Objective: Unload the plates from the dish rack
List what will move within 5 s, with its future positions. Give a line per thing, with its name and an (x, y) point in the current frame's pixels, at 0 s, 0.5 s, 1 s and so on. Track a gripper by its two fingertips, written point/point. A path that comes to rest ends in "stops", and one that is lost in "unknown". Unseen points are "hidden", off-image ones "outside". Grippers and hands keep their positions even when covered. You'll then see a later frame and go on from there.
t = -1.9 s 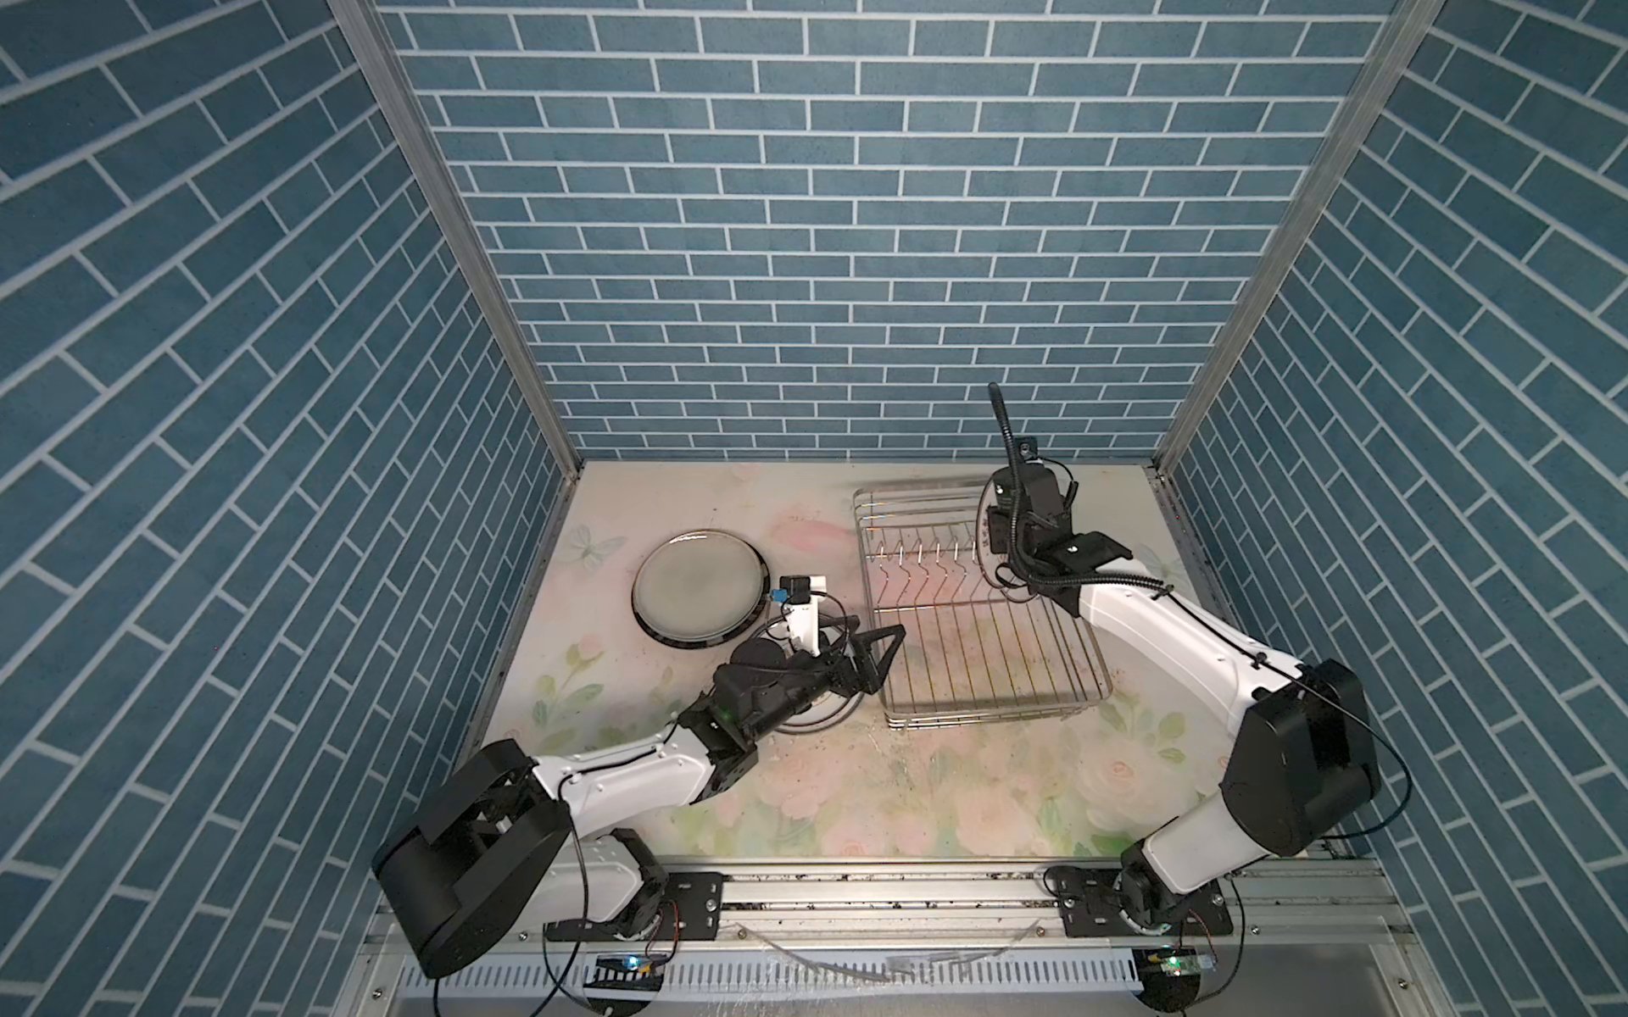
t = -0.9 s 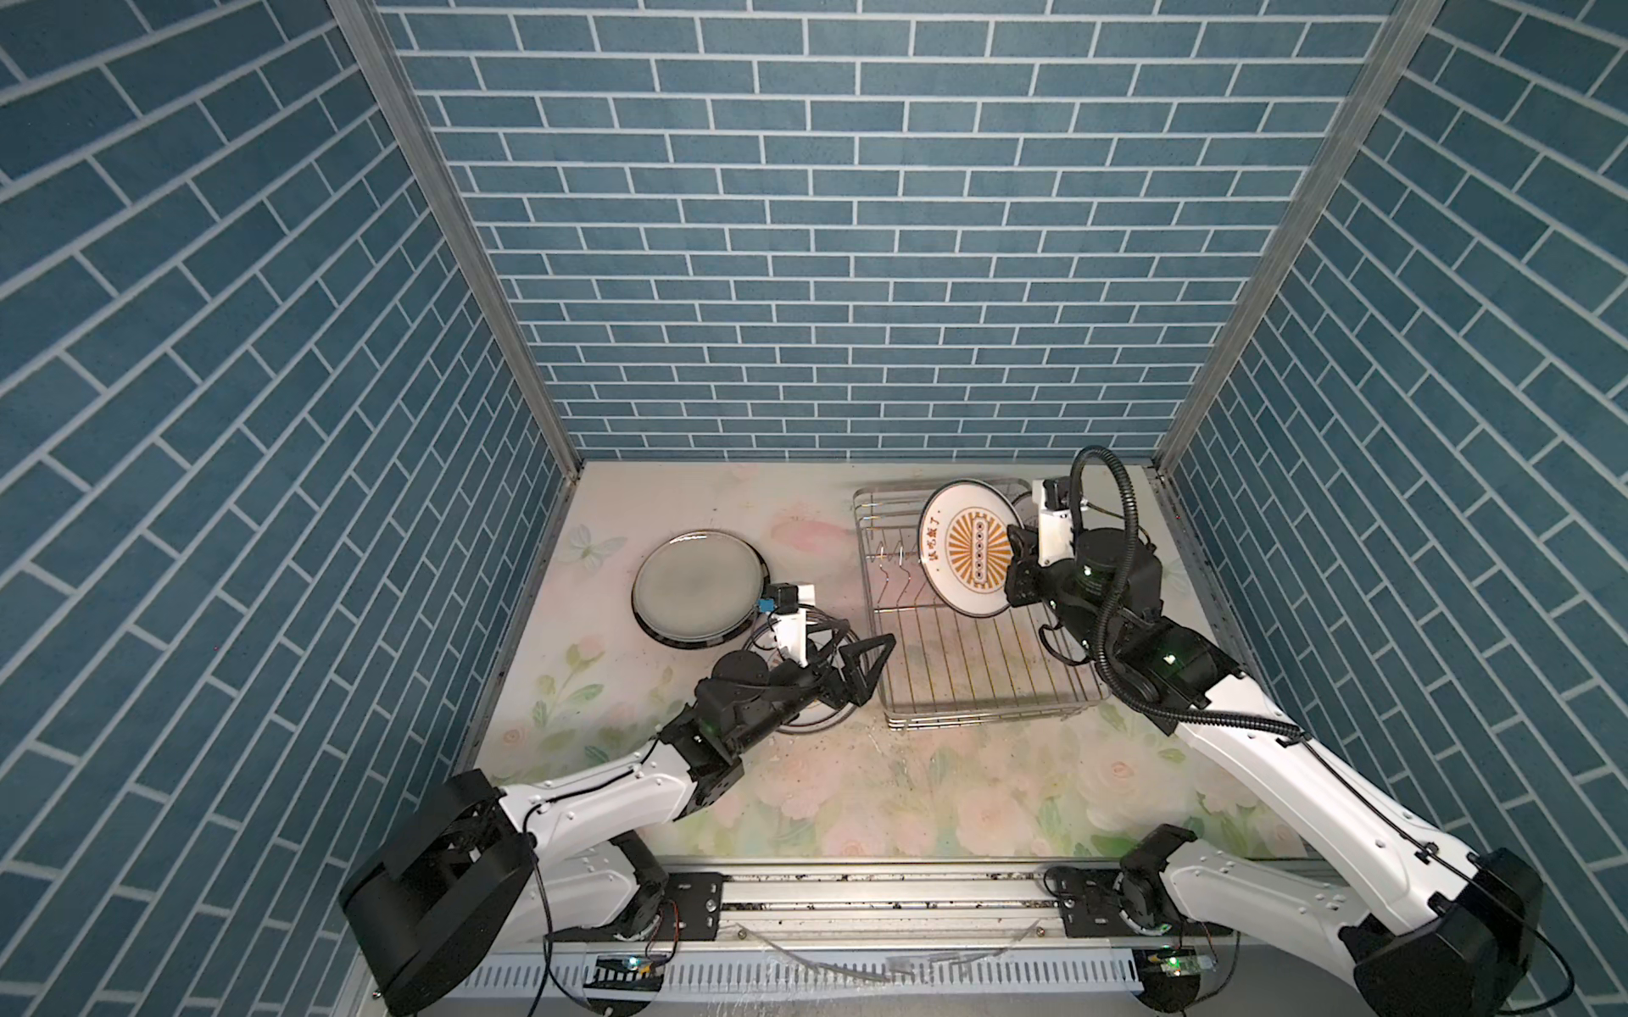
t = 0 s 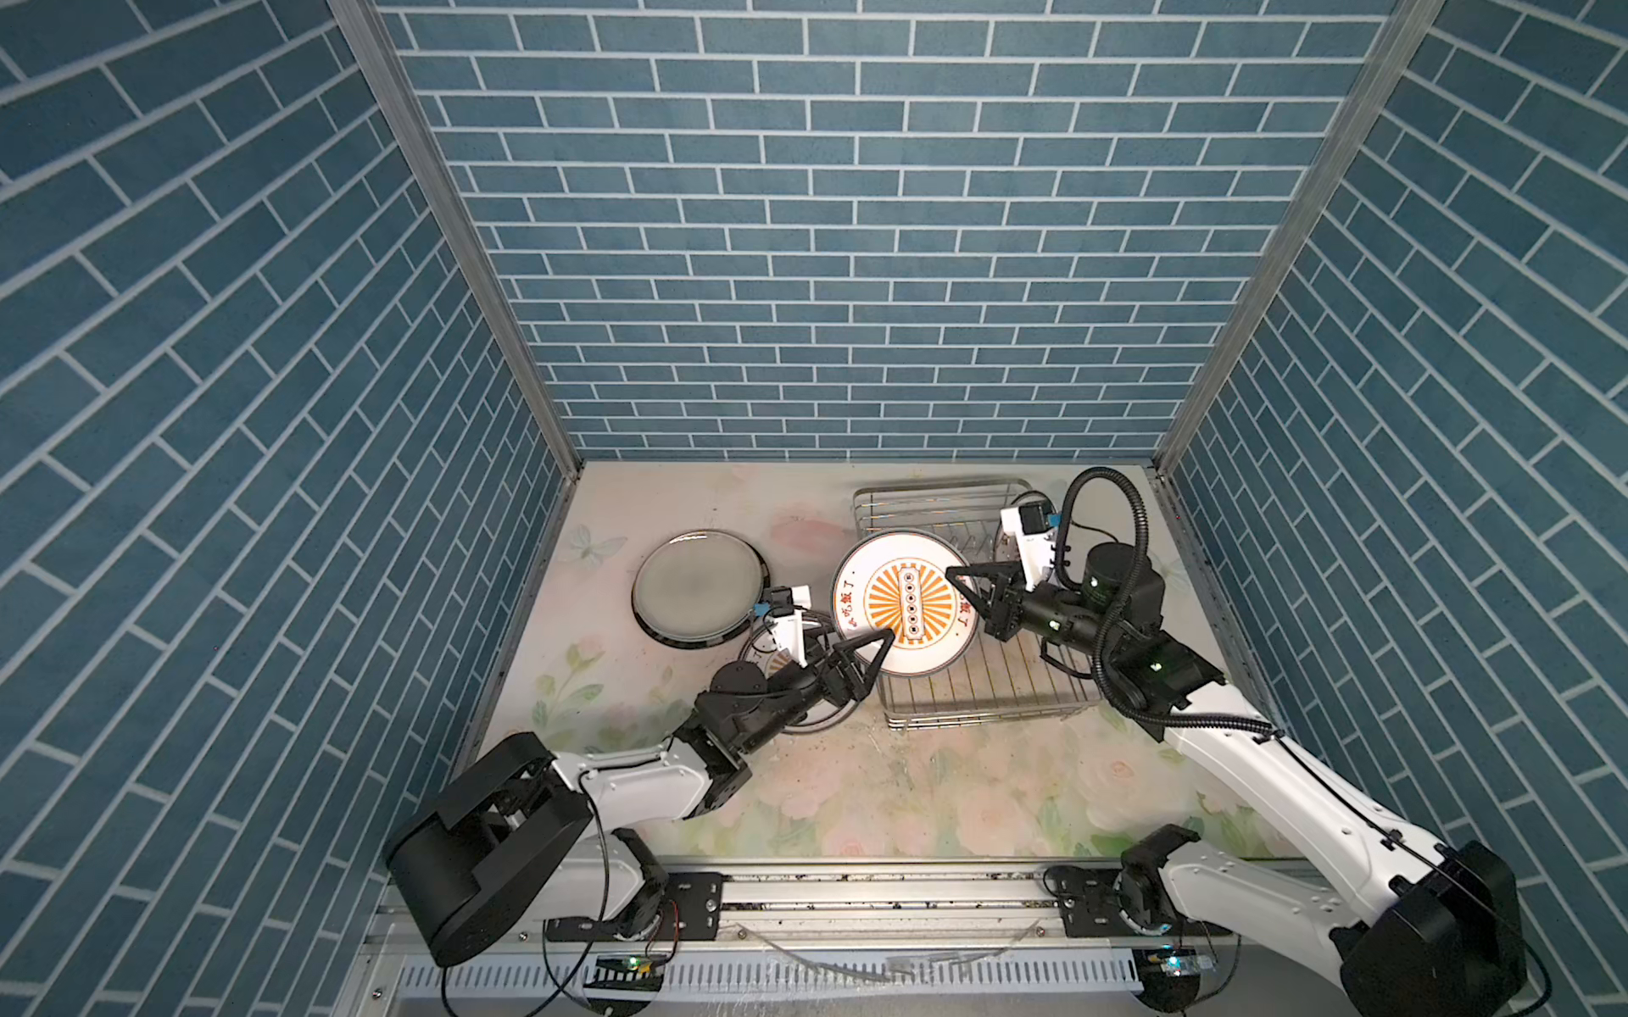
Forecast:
white plate with orange sunburst: (903, 603) (908, 610) (911, 615) (911, 616) (913, 623) (908, 625) (855, 613) (799, 628) (780, 643) (785, 659) (789, 671)
robot's left gripper: (861, 624)/(892, 635) (863, 627)/(879, 631) (865, 631)/(869, 631) (866, 631)/(869, 632) (867, 639)/(870, 639) (863, 642)/(866, 642) (815, 638)/(817, 638) (766, 661)/(768, 659) (748, 684)/(750, 681) (753, 696)/(756, 692) (757, 701)/(760, 698)
robot's right gripper: (949, 571)/(952, 569) (954, 579)/(956, 578) (956, 582)/(959, 581) (951, 582)/(957, 580) (932, 594)/(965, 576) (940, 595)/(975, 575) (946, 591)/(985, 570) (885, 651)/(923, 607) (865, 665)/(908, 615) (851, 663)/(895, 612) (842, 665)/(885, 613)

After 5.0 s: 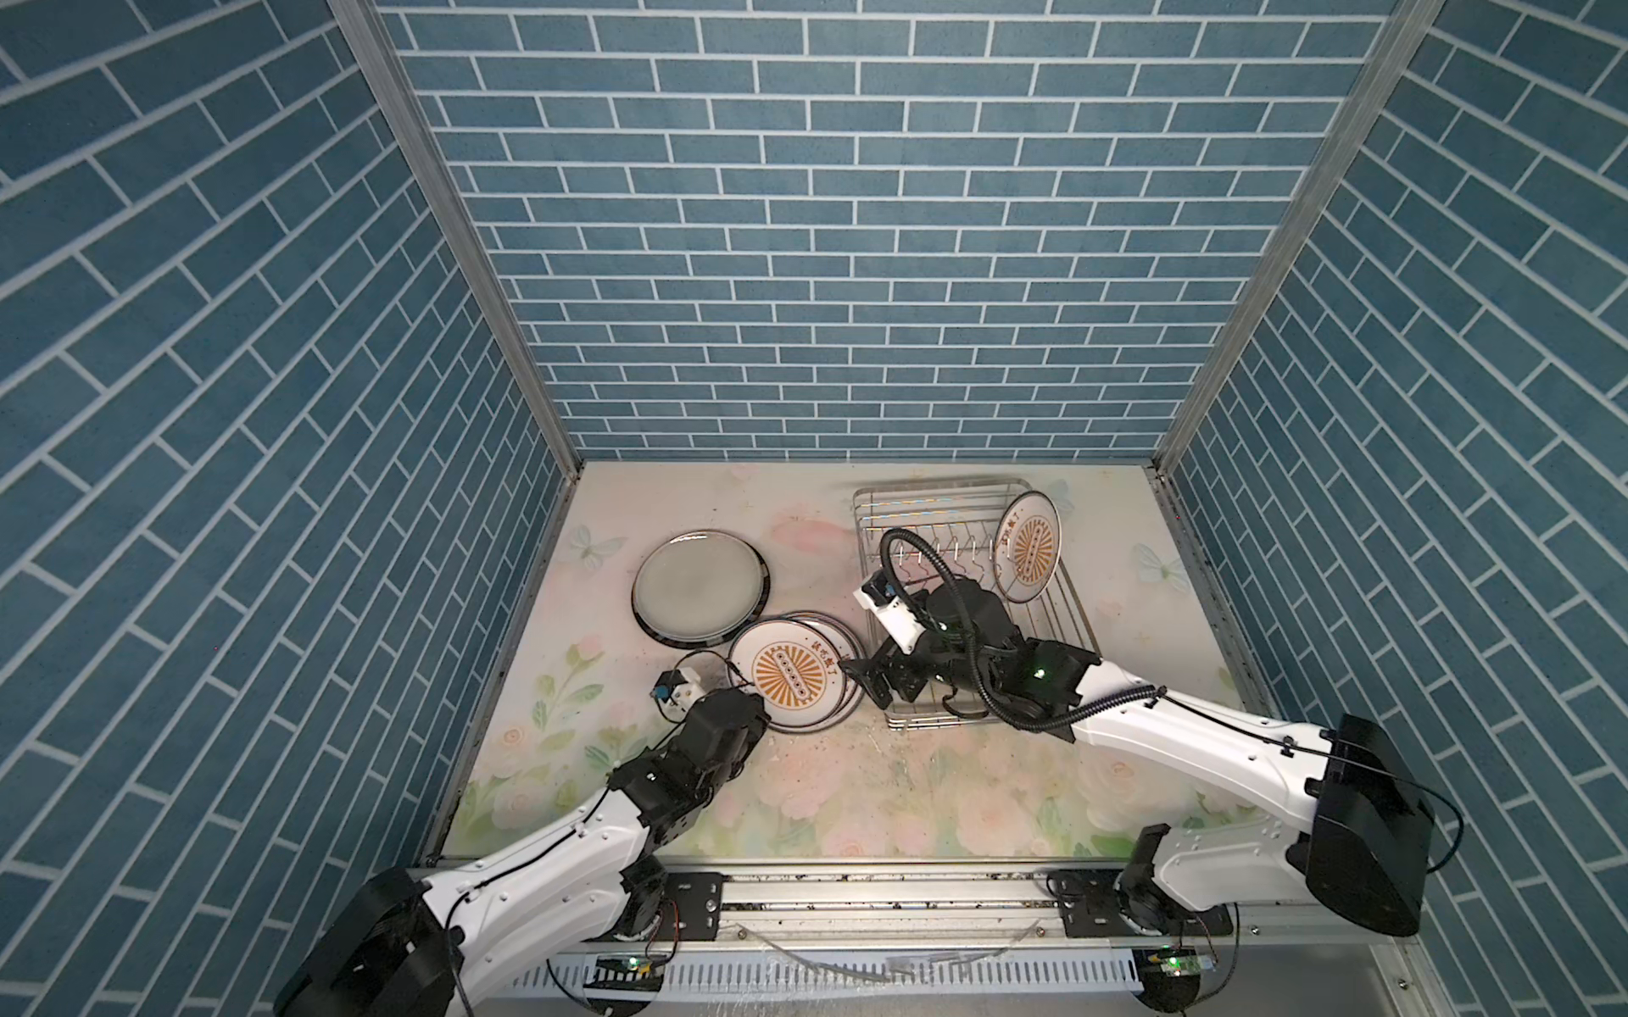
robot's left gripper: (758, 701)/(760, 698) (764, 697)/(767, 692) (762, 698)/(772, 683) (762, 700)/(775, 682) (760, 705)/(774, 686) (751, 708)/(765, 688) (748, 706)/(763, 686) (727, 704)/(766, 658) (764, 673)/(802, 655) (813, 658)/(847, 663) (855, 647)/(890, 668)
robot's right gripper: (841, 666)/(883, 613) (835, 671)/(877, 618) (838, 670)/(880, 617) (840, 672)/(883, 618) (841, 669)/(884, 616) (845, 662)/(890, 608) (847, 658)/(892, 604) (858, 639)/(910, 591) (924, 573)/(984, 553) (995, 528)/(1060, 530) (1028, 516)/(1083, 524)

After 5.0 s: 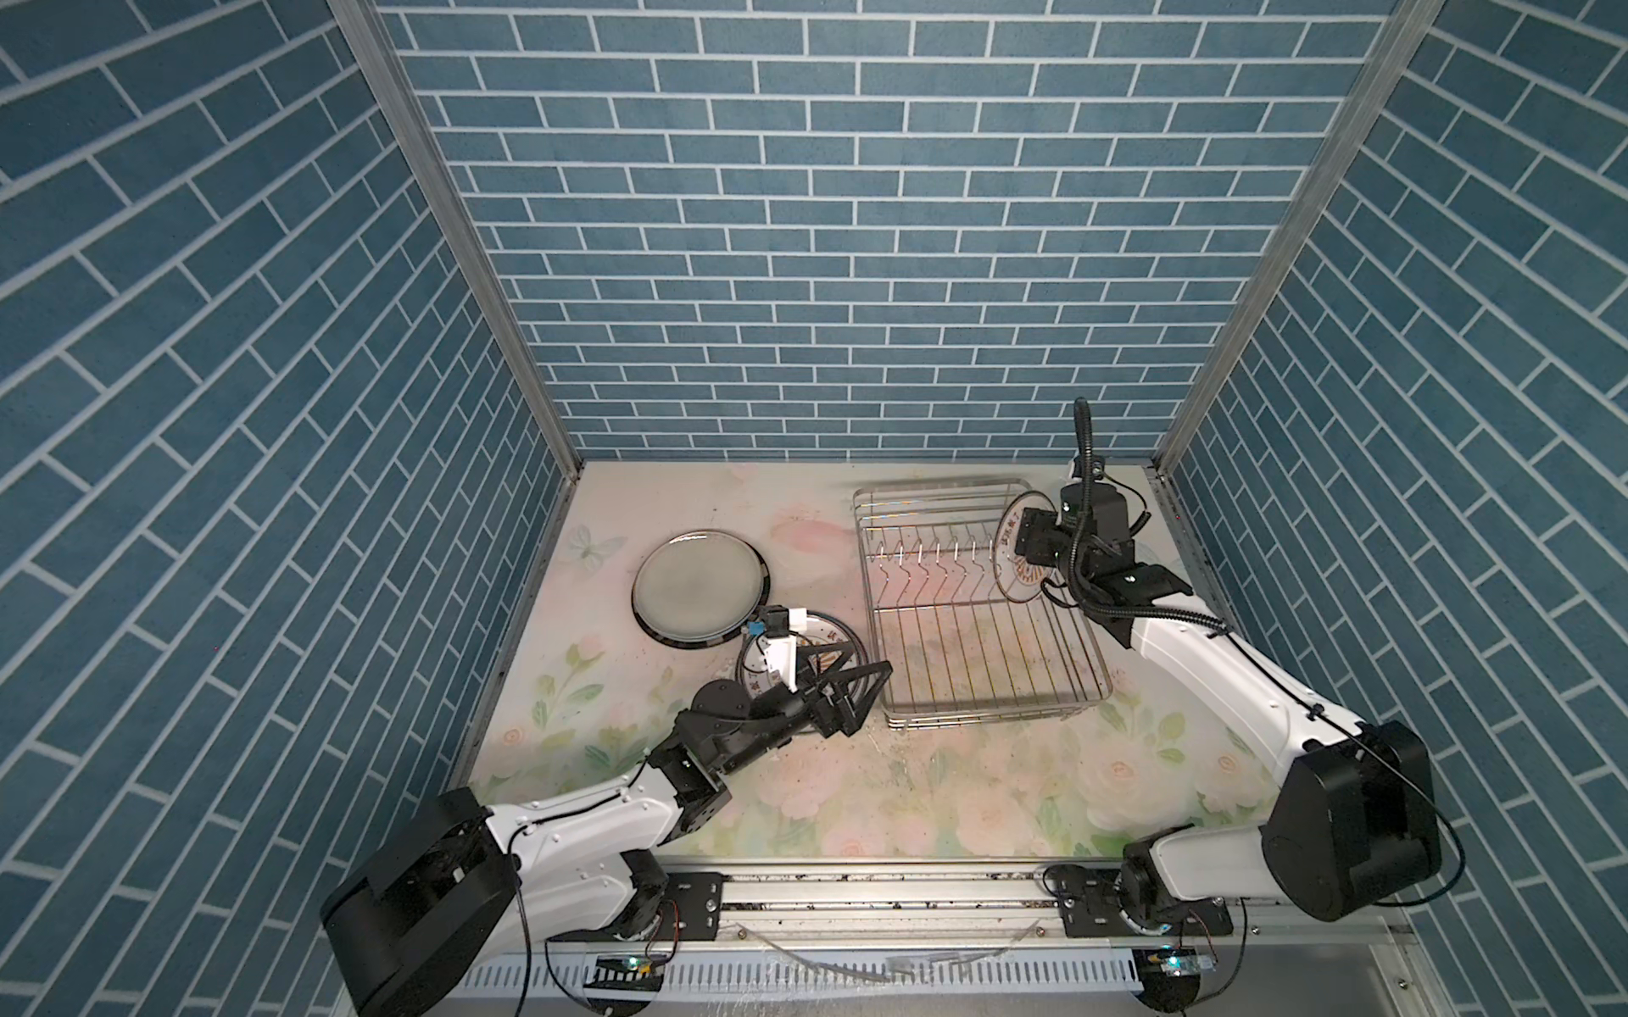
white plate with orange sunburst: (1025, 544) (1025, 544) (1028, 542) (1033, 535) (1038, 521) (1039, 510) (978, 536) (936, 567) (929, 603) stops
robot's right gripper: (1028, 516)/(1083, 524) (1043, 522)/(1075, 527) (1050, 528)/(1062, 529) (1048, 527)/(1053, 527) (1053, 517)/(1058, 517) (1070, 504)/(1075, 504) (1021, 523)/(1026, 523) (981, 551)/(984, 550) (979, 584)/(981, 583) stops

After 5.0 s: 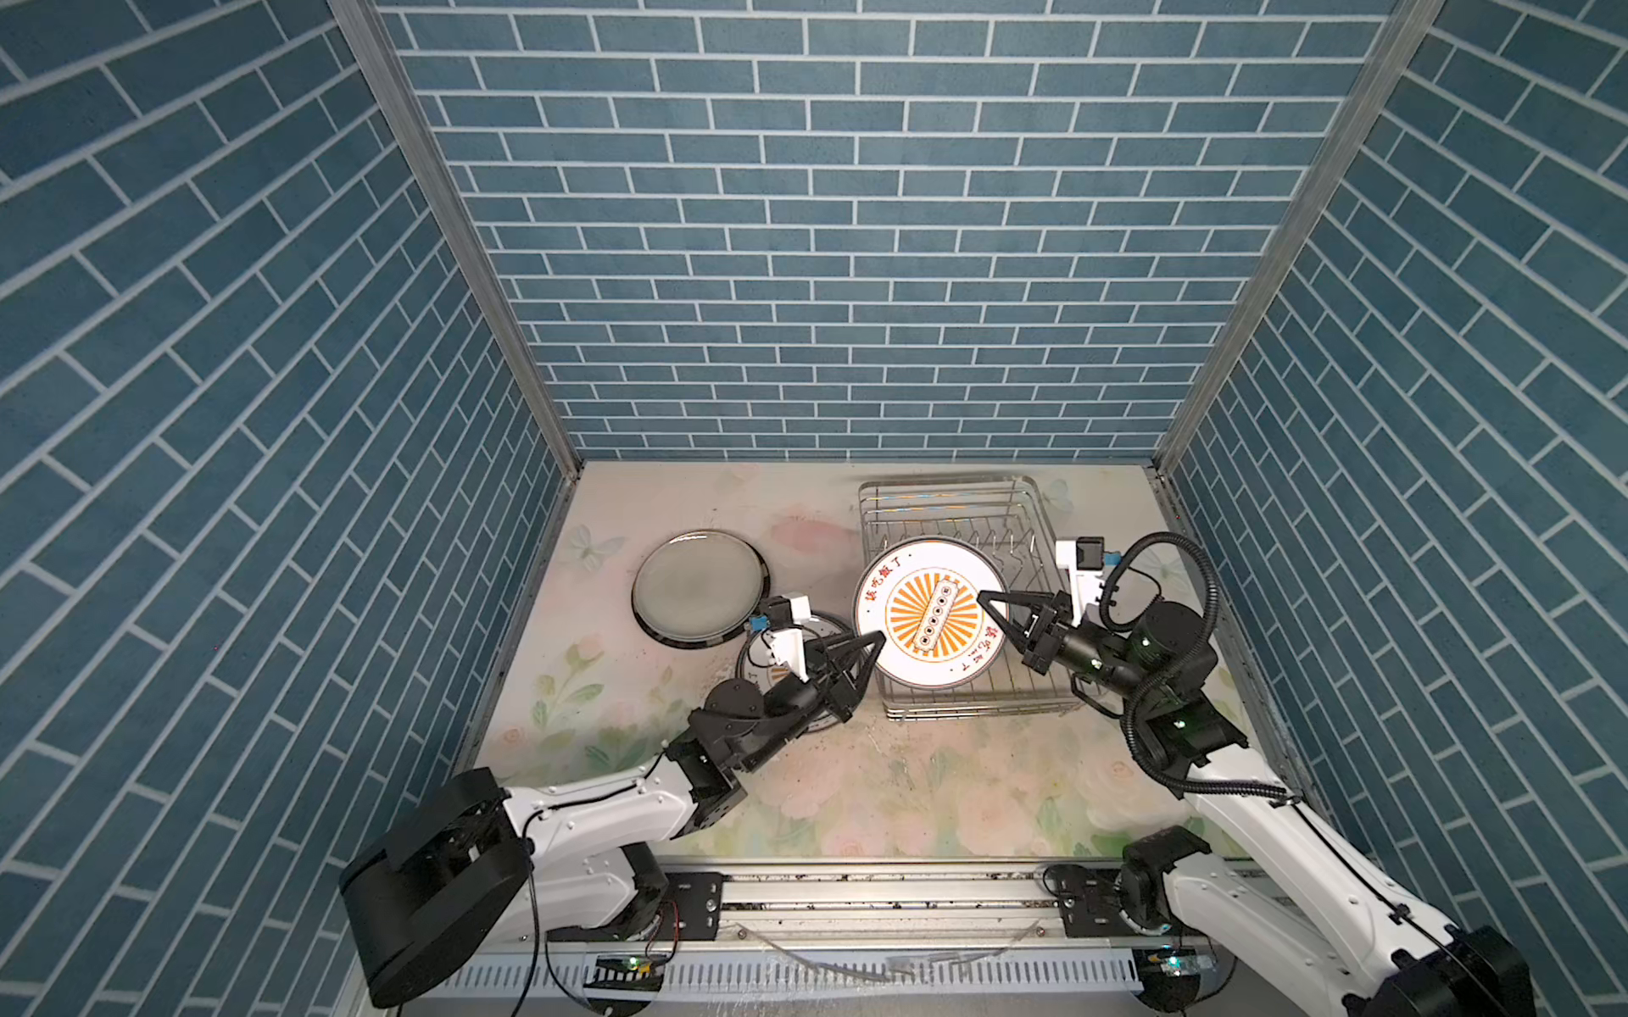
white plate with orange sunburst: (931, 613) (930, 611) (929, 610) (931, 608) (931, 618) (908, 620) (852, 615) (802, 620) (774, 635) (773, 652) (786, 664)
robot's left gripper: (871, 632)/(884, 637) (878, 631)/(891, 636) (882, 631)/(886, 633) (882, 629)/(886, 630) (884, 637)/(887, 637) (862, 642)/(865, 642) (817, 642)/(820, 641) (767, 656)/(769, 654) (746, 675)/(748, 672) (742, 684)/(745, 681) (760, 691)/(762, 688)
robot's right gripper: (982, 594)/(984, 592) (982, 592)/(984, 591) (980, 593)/(981, 592) (976, 592)/(980, 590) (965, 604)/(989, 591) (971, 611)/(1010, 593) (960, 618)/(1000, 591) (893, 649)/(931, 605) (839, 661)/(878, 611) (810, 656)/(849, 608) (808, 658)/(847, 613)

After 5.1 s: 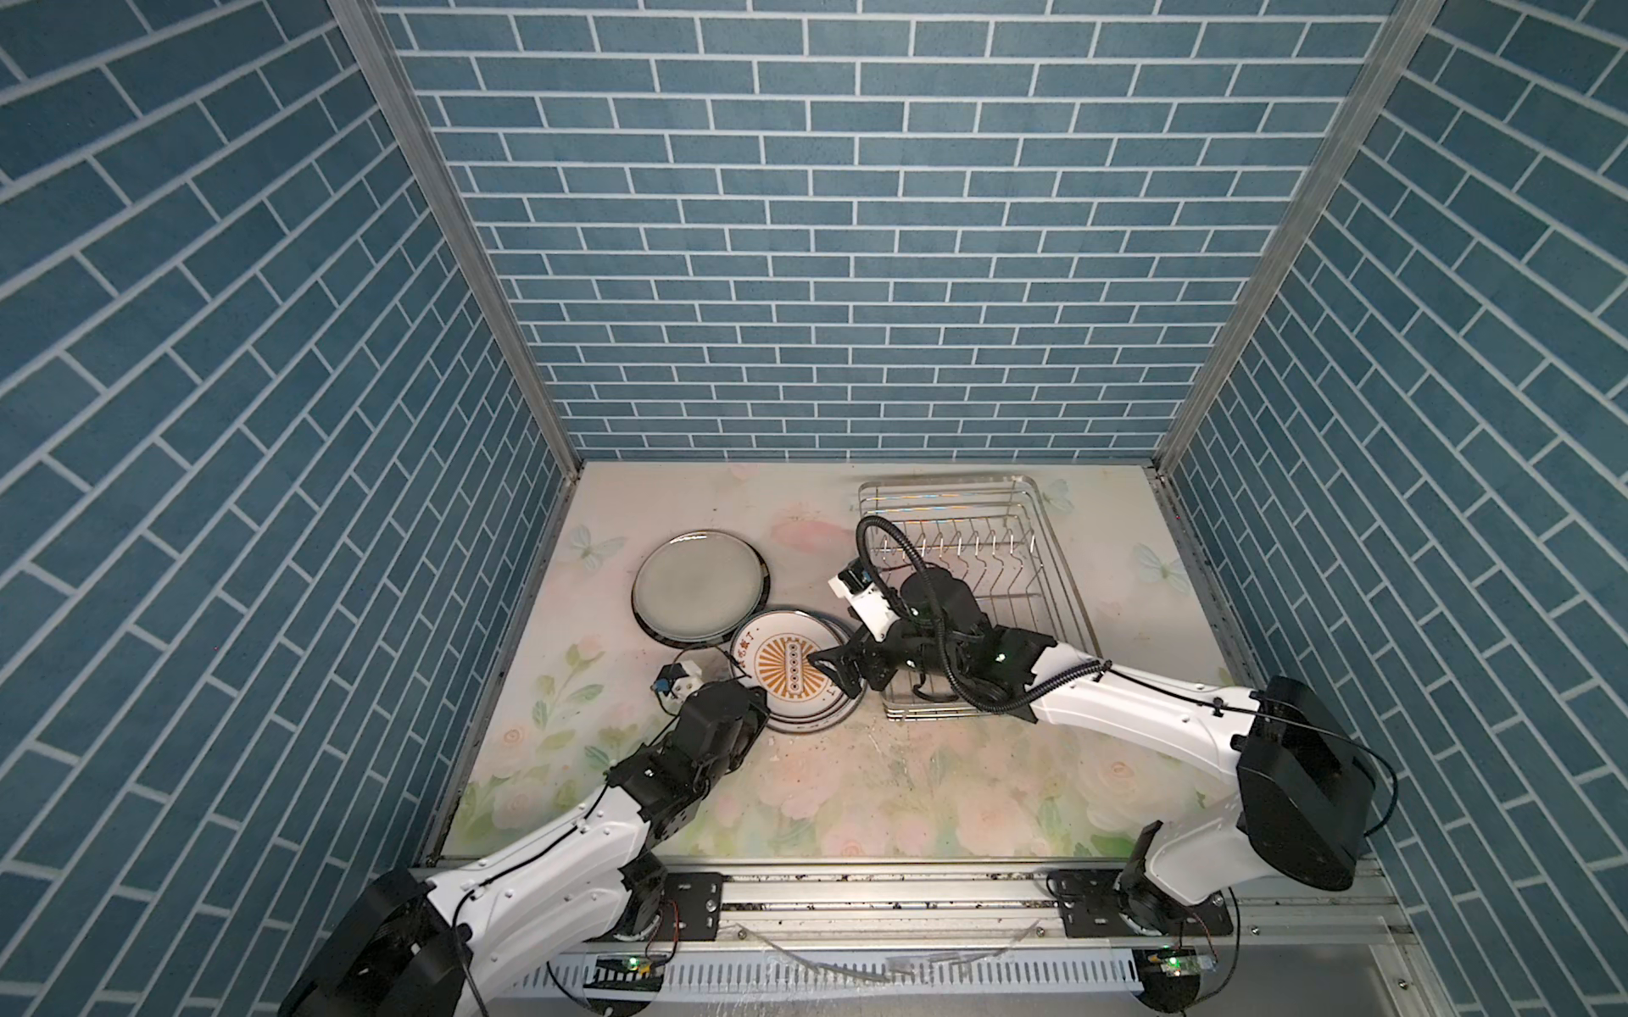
robot's left gripper: (761, 693)/(763, 690) (768, 693)/(770, 689) (766, 703)/(772, 691) (761, 702)/(770, 686) (754, 706)/(765, 689) (752, 708)/(764, 690) (757, 705)/(769, 687) (755, 703)/(773, 678) (735, 698)/(767, 655) (671, 617)/(732, 588) (590, 604)/(666, 580)
robot's right gripper: (809, 659)/(848, 614) (806, 660)/(845, 616) (804, 659)/(843, 618) (806, 657)/(845, 617) (806, 656)/(845, 616) (806, 656)/(845, 616) (806, 656)/(846, 615) (807, 654)/(846, 613) (809, 652)/(851, 610) (905, 553)/(967, 532) (1119, 556)/(1184, 574)

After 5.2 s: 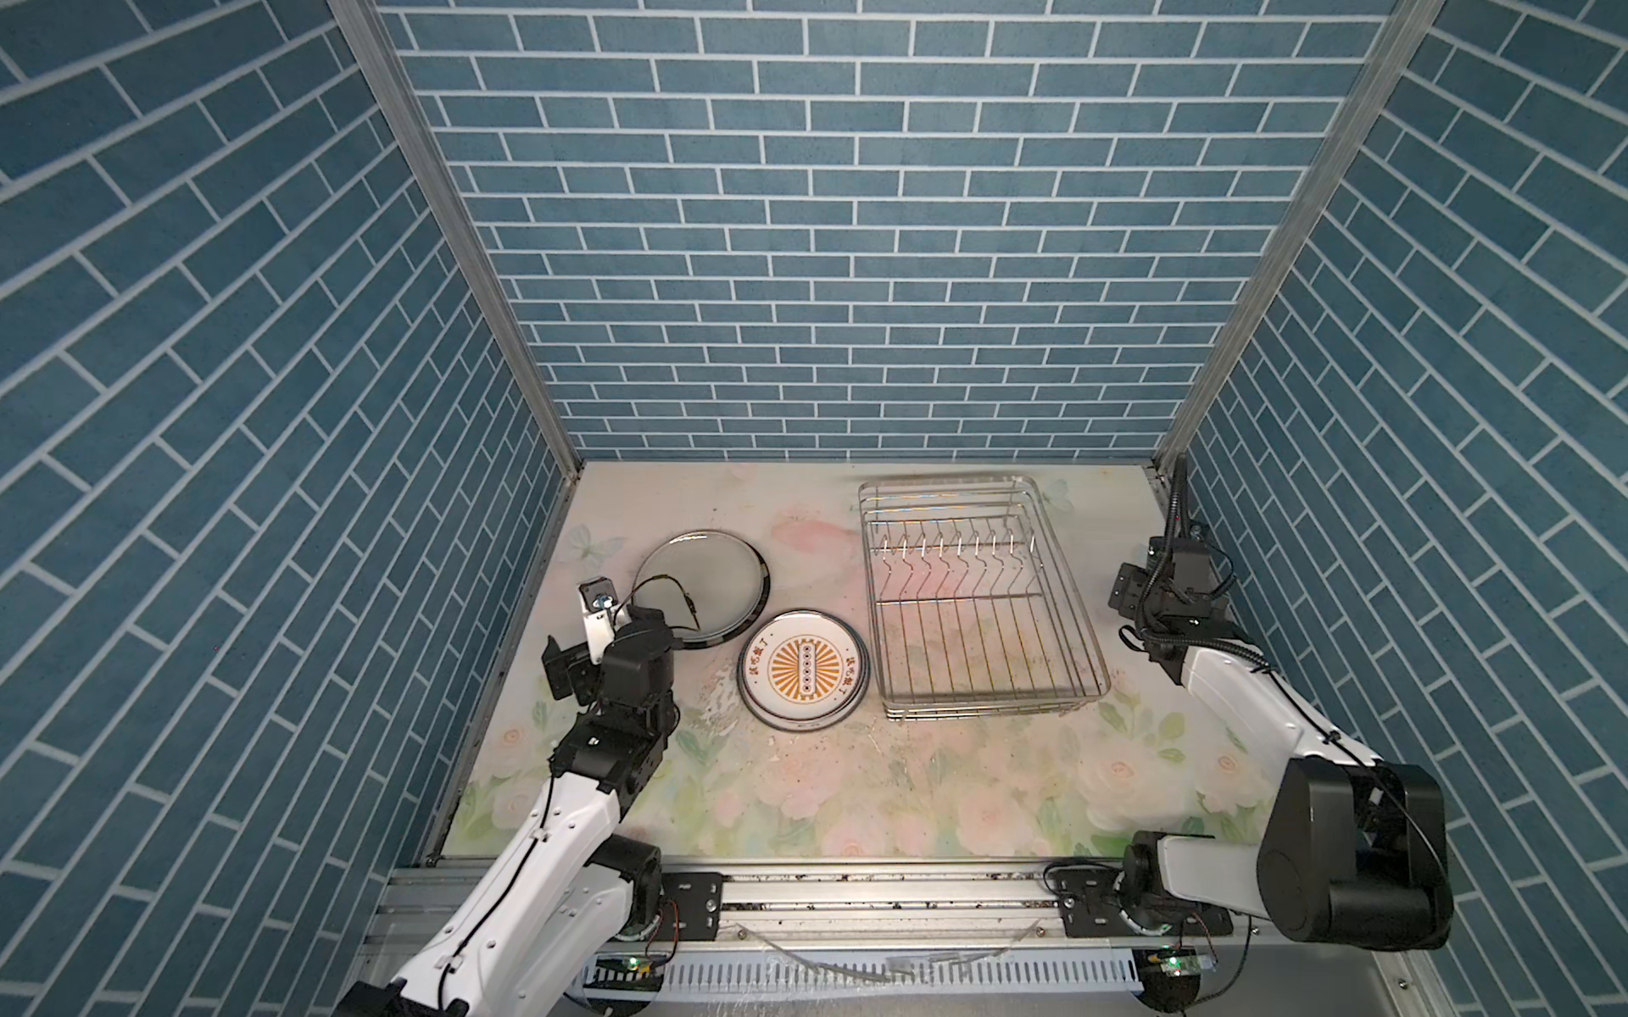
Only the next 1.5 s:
robot's left gripper: (554, 637)/(628, 609) (571, 645)/(639, 620) (597, 621)/(662, 604) (623, 600)/(687, 595)
robot's right gripper: (1136, 581)/(1201, 602) (1129, 612)/(1191, 634) (1104, 600)/(1166, 616) (1101, 596)/(1166, 611)

